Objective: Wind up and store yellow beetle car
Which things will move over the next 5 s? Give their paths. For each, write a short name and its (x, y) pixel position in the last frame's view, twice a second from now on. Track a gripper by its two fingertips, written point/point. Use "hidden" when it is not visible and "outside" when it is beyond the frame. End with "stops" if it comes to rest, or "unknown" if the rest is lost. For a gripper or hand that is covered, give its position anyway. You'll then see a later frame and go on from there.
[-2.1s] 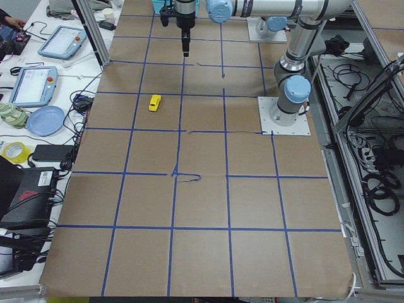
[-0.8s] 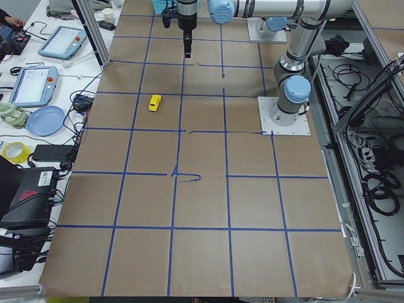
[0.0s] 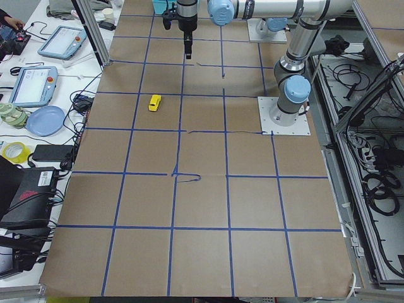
robot's left gripper: (189, 59)/(189, 47) (189, 60)/(189, 47) (190, 60)/(189, 47) (188, 63)/(189, 50) (184, 63)/(181, 50) (176, 70)/(167, 58) (178, 82)/(164, 74) (172, 91)/(157, 85) (164, 96)/(149, 91) (162, 102)/(147, 98) (163, 104)/(147, 102)

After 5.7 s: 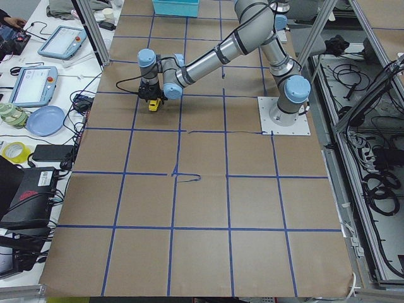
yellow toy beetle car: (155, 103) (154, 100) (154, 97) (156, 90) (159, 85) (158, 89) (157, 95) (156, 101) (155, 107) (156, 106) (157, 104)
robot's left gripper: (163, 103)/(148, 102) (160, 101)/(151, 99) (158, 95)/(151, 94) (161, 81)/(154, 81) (162, 82)/(155, 82) (162, 86)/(155, 86) (161, 92)/(154, 92) (160, 97)/(153, 97) (159, 105)/(151, 104) (157, 113)/(150, 113) (157, 116)/(149, 115)

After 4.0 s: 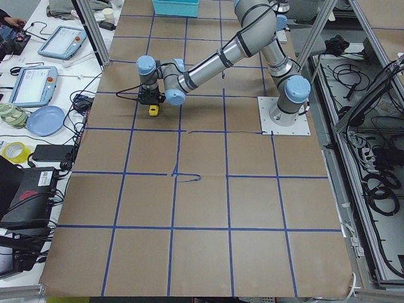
yellow toy beetle car: (155, 107) (156, 106) (157, 104) hidden hidden hidden hidden hidden (172, 22) stops
robot's left gripper: (159, 105)/(151, 105) (157, 114)/(150, 113) (157, 115)/(148, 115) (158, 107)/(141, 103) (153, 95)/(141, 84) (160, 83)/(152, 71) (168, 66)/(162, 53) (178, 55)/(177, 41) (187, 53)/(186, 39) (191, 58)/(190, 45) (191, 58)/(190, 46)
robot's right gripper: outside outside outside outside outside outside outside outside outside (175, 5)/(163, 1) (172, 12)/(160, 10)

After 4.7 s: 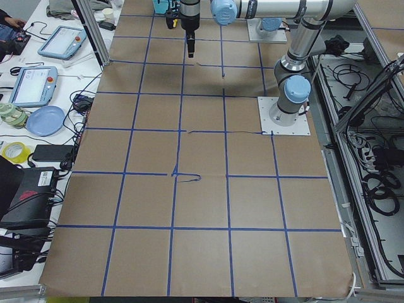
robot's right gripper: (173, 8)/(160, 5) (173, 14)/(161, 12) (176, 18)/(164, 18) (178, 21)/(166, 21) (177, 24)/(169, 23) (175, 21)/(169, 20) (176, 3)/(170, 3) outside outside (180, 5)/(173, 4) outside

